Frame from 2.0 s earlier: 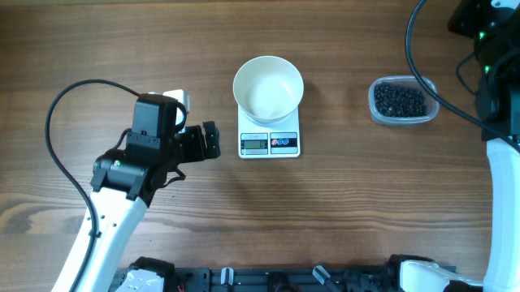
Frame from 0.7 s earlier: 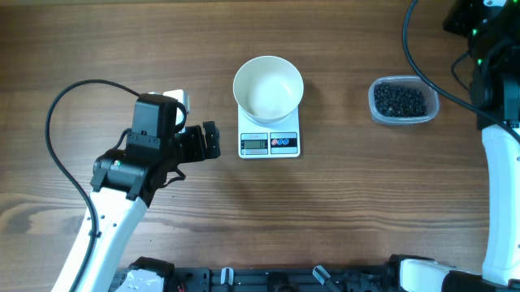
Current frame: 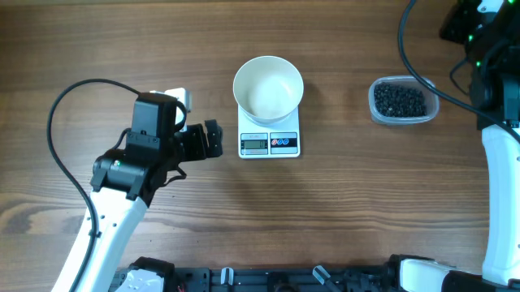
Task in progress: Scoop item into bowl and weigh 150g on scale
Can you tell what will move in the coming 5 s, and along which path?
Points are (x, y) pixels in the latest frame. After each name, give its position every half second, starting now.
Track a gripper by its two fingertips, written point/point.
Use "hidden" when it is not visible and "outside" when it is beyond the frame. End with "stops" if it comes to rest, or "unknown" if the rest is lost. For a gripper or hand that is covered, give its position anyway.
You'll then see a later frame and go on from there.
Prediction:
pink scoop with blue handle: hidden hidden (451, 0) (451, 0) (451, 0) (449, 0) (442, 0) (427, 0) (432, 0) hidden hidden
left gripper: (219, 135)/(219, 141) (240, 165)/(237, 172) (253, 159)/(251, 165) (251, 155)/(249, 161) (246, 152)/(243, 158) stops
right gripper: (458, 2)/(462, 4) (457, 2)/(461, 5) (452, 4)/(456, 7) (451, 5)/(455, 7) (451, 5)/(455, 7) (450, 5)/(454, 8) (444, 7)/(448, 10) (434, 11)/(438, 14) (435, 8)/(440, 11) (441, 5)/(445, 7) (447, 2)/(451, 4)

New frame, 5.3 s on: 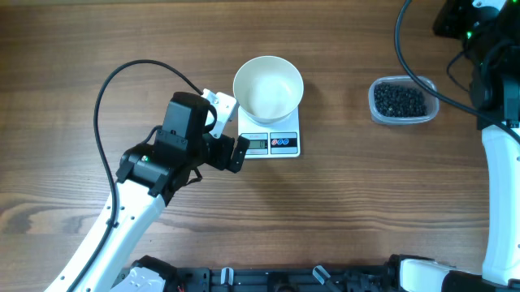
pink scoop with blue handle: hidden hidden (431, 72) (431, 88) (419, 98) (415, 101) (412, 101) (409, 101) stops
right gripper: (450, 0)/(454, 2) (438, 45)/(442, 47) (431, 83)/(433, 87) (437, 97)/(438, 100) (427, 103)/(428, 107) (423, 105)/(424, 109) (421, 107)/(421, 110) (418, 108)/(419, 111) (415, 109)/(416, 112) stops

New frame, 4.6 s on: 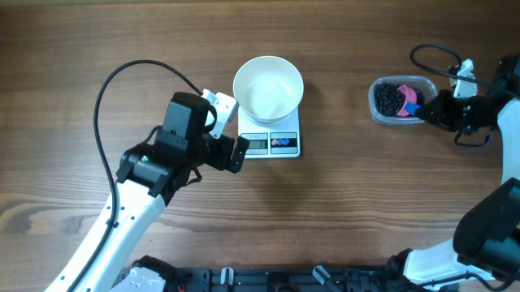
pink scoop with blue handle: (407, 102) (406, 102) (405, 102) (405, 101) (414, 99) (426, 96) (435, 75) (371, 67) (313, 65) (278, 71) (277, 66)
right gripper: (417, 110)/(417, 114) (415, 111)/(415, 114) (415, 111)/(415, 114) (417, 109)/(415, 113) (431, 109)/(429, 113) (448, 109)/(446, 114) (460, 97)/(457, 101) (404, 85)/(401, 89) (343, 78)/(341, 82) (301, 80)/(301, 84) (300, 79)/(300, 83)

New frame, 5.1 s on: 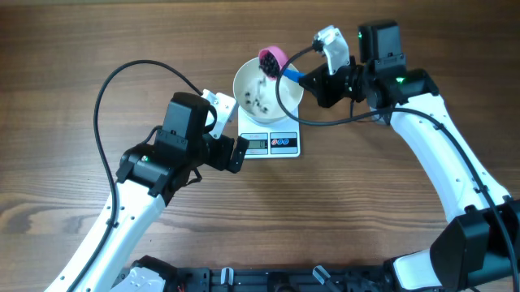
pink scoop with blue handle: (277, 65) (284, 71) (274, 62) (323, 72) (371, 83) (420, 94) (411, 95) (401, 97) (400, 101) (401, 102) (404, 100)
right gripper: (300, 79)/(300, 83) (310, 81)/(310, 85) (302, 80)/(304, 84) (342, 89)/(343, 92) (381, 98)/(382, 101) (420, 107)/(422, 110) (413, 110)/(415, 113) (405, 112)/(407, 115) (403, 114)/(404, 118) (408, 113)/(407, 117) (414, 112)/(413, 116)

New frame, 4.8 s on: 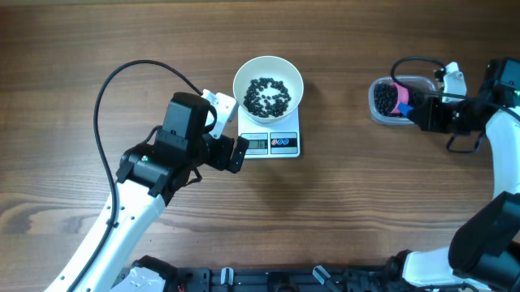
pink scoop with blue handle: (401, 101) (409, 98) (418, 96) (422, 87) (381, 75) (325, 68) (280, 60) (279, 53) (282, 65) (281, 67) (280, 69)
right gripper: (409, 112)/(408, 116) (423, 111)/(421, 116) (437, 111)/(435, 115) (446, 106)/(443, 110) (407, 94)/(404, 98) (350, 84)/(348, 88) (304, 75)/(303, 79) (298, 73)/(298, 77) (301, 84)/(301, 87) (302, 85)/(303, 88) (303, 87)/(305, 90)

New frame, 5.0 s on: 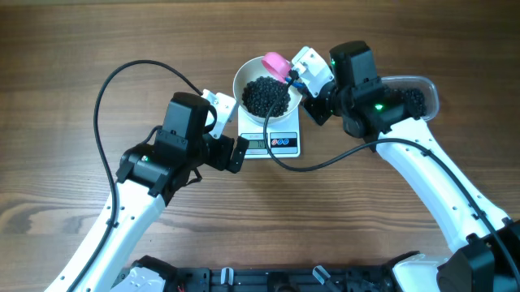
pink scoop with blue handle: (280, 69) (370, 39) (414, 68) (417, 97) (405, 101) (401, 103) (401, 103) (402, 102) stops
right gripper: (303, 87)/(305, 90) (381, 65)/(384, 68) (417, 90)/(419, 93) (413, 113)/(416, 117) (405, 117)/(407, 120) (403, 119)/(405, 122) (403, 119)/(405, 122) (405, 117)/(406, 120) (405, 115)/(406, 119) (407, 115)/(407, 118) (412, 114)/(410, 118)

